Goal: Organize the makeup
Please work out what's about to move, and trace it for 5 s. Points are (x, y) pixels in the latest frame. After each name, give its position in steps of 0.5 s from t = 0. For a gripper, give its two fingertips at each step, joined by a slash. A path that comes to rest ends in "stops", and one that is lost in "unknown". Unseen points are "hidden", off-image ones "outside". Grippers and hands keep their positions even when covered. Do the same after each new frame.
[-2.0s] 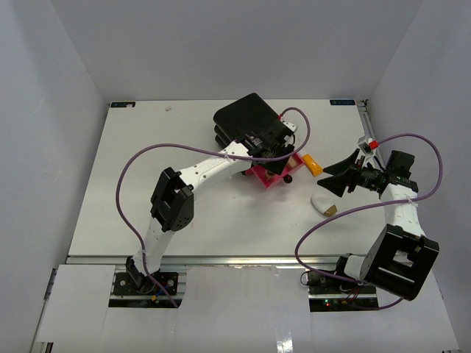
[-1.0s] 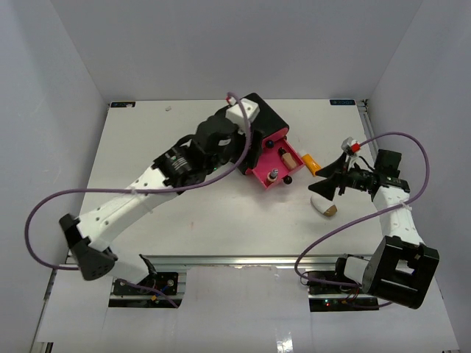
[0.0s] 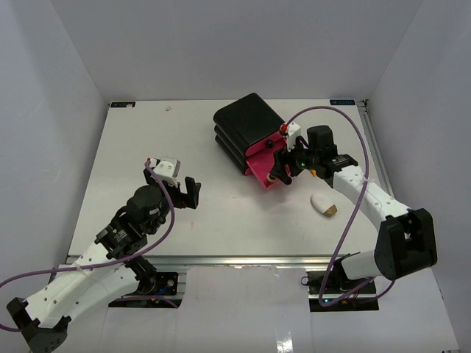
round beige foundation bottle: (272, 176) (275, 175) (271, 172) (269, 172) (283, 178) (283, 179) stops
robot's right gripper: (270, 172)/(283, 162) (272, 170)/(277, 166) (273, 164)/(276, 162) (268, 160)/(271, 158) (271, 160)/(278, 159) (275, 156)/(282, 152) (296, 194)/(296, 194) (305, 177)/(305, 177) (302, 168)/(302, 168) (297, 170)/(297, 170) (292, 171)/(292, 171)

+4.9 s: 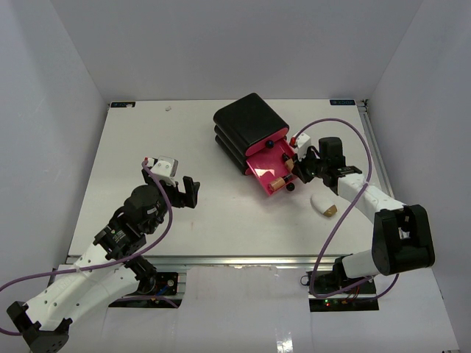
black drawer organizer: (250, 133) (250, 133) (250, 133) (250, 133) (244, 127) (238, 123) (236, 121) (236, 121) (236, 121) (233, 120) (228, 117)
pink drawer with black knob: (276, 167) (276, 167) (276, 167) (276, 167) (267, 160) (261, 154) (260, 152) (261, 153) (261, 153) (260, 150) (255, 145)
pink drawer with black knob: (262, 161) (262, 161) (262, 161) (262, 161) (255, 155) (250, 150) (249, 148) (249, 148) (249, 148) (247, 146) (243, 142)
round beige foundation bottle: (280, 182) (280, 182) (280, 182) (280, 182) (271, 174) (265, 167) (263, 166) (265, 167) (265, 167) (265, 163) (260, 158)
flat beige bottle with black cap: (289, 163) (290, 164) (291, 165) (291, 165) (282, 157) (276, 150) (274, 149) (276, 150) (276, 150) (274, 146) (269, 141)
robot's right gripper: (292, 171)/(292, 171) (292, 166)/(292, 166) (307, 184)/(307, 184) (291, 195)/(292, 195) (282, 181)/(283, 182) (277, 161)/(278, 162) (288, 154)/(289, 154) (283, 179)/(284, 180) (278, 172)/(278, 174) (274, 165)/(275, 168) (271, 153)/(272, 155)

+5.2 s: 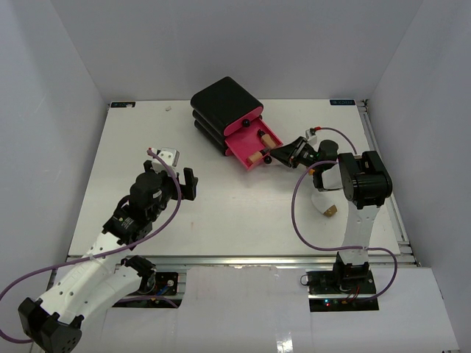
pink drawer with black knob: (253, 143) (253, 144) (253, 144) (253, 144) (253, 144) (253, 144) (253, 144) (252, 140) (248, 136) (244, 132) (242, 130)
round beige foundation bottle: (258, 156) (258, 157) (258, 157) (258, 157) (258, 157) (258, 157) (258, 157) (256, 150) (250, 141) (242, 135) hidden
flat beige bottle with black cap: (266, 139) (267, 140) (267, 141) (267, 141) (267, 141) (267, 141) (267, 140) (264, 134) (258, 127) (253, 123) hidden
robot's right gripper: (270, 150)/(271, 152) (271, 150)/(274, 154) (273, 163)/(277, 167) (270, 164)/(272, 168) (268, 159)/(270, 163) (268, 160)/(269, 162) (267, 159)/(269, 162) (267, 151)/(269, 154) (261, 143)/(263, 146) (250, 133)/(252, 136) (245, 129)/(248, 133)

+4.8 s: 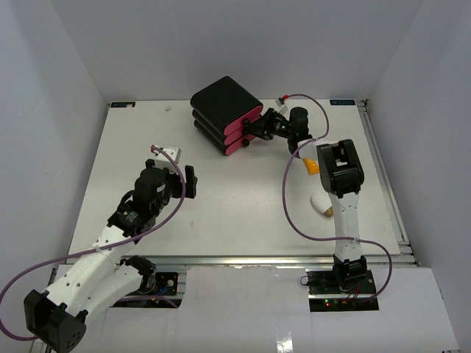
pink drawer with black knob: (241, 141) (241, 141) (241, 141) (241, 140) (241, 140) (241, 140) (241, 140) (248, 148) stops
robot's right gripper: (245, 127)/(247, 130) (253, 137)/(257, 141) (252, 141)/(255, 145) (246, 135)/(249, 138) (246, 137)/(250, 140) (245, 139)/(249, 143) (242, 140)/(245, 142) (255, 158)/(259, 160) (257, 159)/(266, 162) (276, 163)/(291, 156) (301, 178)/(317, 165)

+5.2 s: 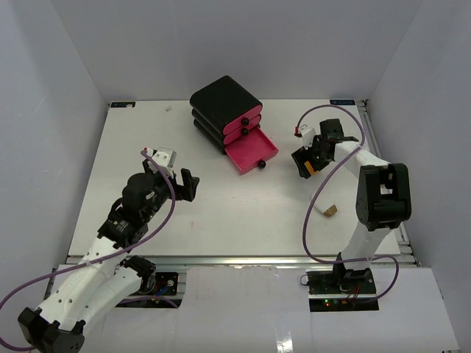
orange tube with white cap: (309, 163) (308, 163) (307, 161) (306, 160) hidden hidden hidden (259, 144) stops
robot's left gripper: (174, 170)/(198, 177) (174, 170)/(198, 177) (174, 171)/(198, 178) (174, 171)/(198, 178) (174, 171)/(198, 177) (173, 171)/(197, 177) (173, 171)/(197, 177) (175, 171)/(199, 178) (175, 171)/(199, 179) (175, 171)/(199, 179) (204, 183)/(221, 195)
robot's right gripper: (301, 175)/(317, 163) (302, 171)/(316, 161) (308, 168)/(314, 164) (297, 163)/(300, 158) (272, 158)/(272, 152) (261, 151)/(260, 139) (270, 153)/(276, 130) (315, 208)/(331, 193) (315, 213)/(333, 202) (315, 213)/(333, 201) (318, 213)/(329, 204)

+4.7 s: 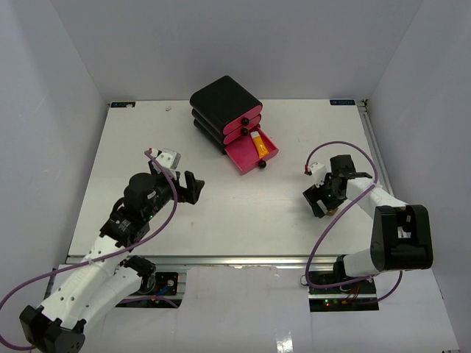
white oval bottle with gold cap: (324, 205) (321, 204) (304, 201) (301, 204) (300, 205) (263, 181) hidden hidden hidden hidden hidden
robot's left gripper: (181, 173)/(204, 182) (221, 193)/(234, 201) (274, 205)/(287, 209) (296, 198)/(306, 199) (299, 199)/(304, 200) (264, 185)/(270, 186) (245, 140)/(251, 143) (241, 143)/(252, 155) (250, 143)/(262, 158) (272, 169)/(272, 169) (263, 184)/(263, 184)
robot's right gripper: (316, 214)/(332, 202) (314, 213)/(324, 202) (301, 211)/(308, 197) (299, 212)/(305, 197) (299, 214)/(306, 198) (303, 211)/(315, 191) (306, 208)/(320, 189) (310, 207)/(324, 188) (311, 208)/(325, 189) stops

